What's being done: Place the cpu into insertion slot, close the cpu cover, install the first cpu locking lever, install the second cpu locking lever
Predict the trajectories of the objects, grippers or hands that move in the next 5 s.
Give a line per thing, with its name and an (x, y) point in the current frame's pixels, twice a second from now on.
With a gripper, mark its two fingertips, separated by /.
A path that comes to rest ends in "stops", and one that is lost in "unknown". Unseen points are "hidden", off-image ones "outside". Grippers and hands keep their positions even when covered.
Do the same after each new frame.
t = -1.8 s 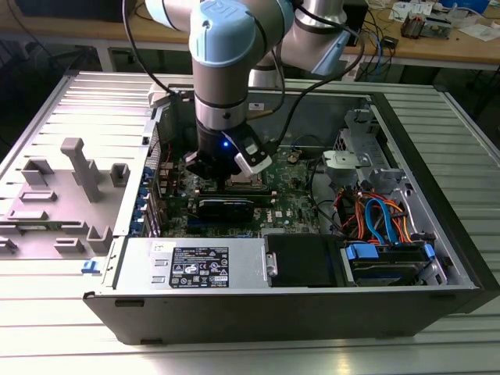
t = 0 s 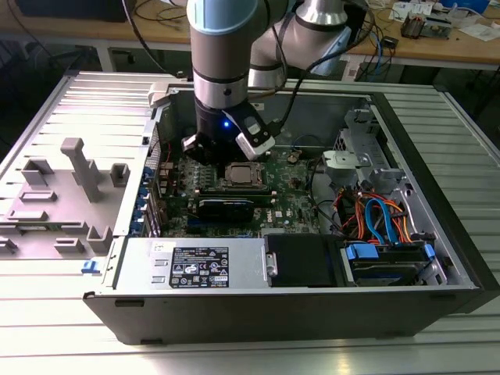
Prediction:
gripper: (221, 172)/(220, 172) (221, 164)/(220, 164) (222, 159)/(221, 159) (229, 159)/(228, 159) (230, 159)/(230, 159) (230, 159)/(230, 159) (230, 159)/(230, 159) (234, 159)/(233, 159) (234, 166)/(234, 166) (235, 171)/(234, 171) (234, 174)/(234, 174)

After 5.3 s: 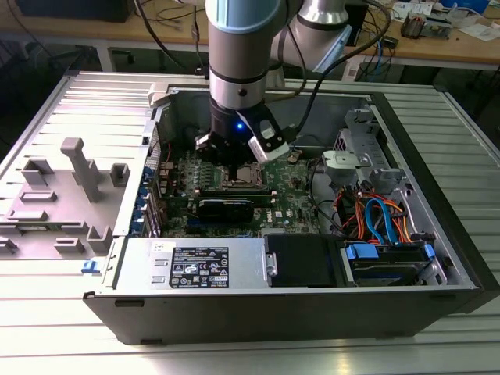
gripper: (233, 175)/(233, 175) (228, 178)/(228, 178) (227, 183)/(226, 183) (224, 185)/(224, 185) stops

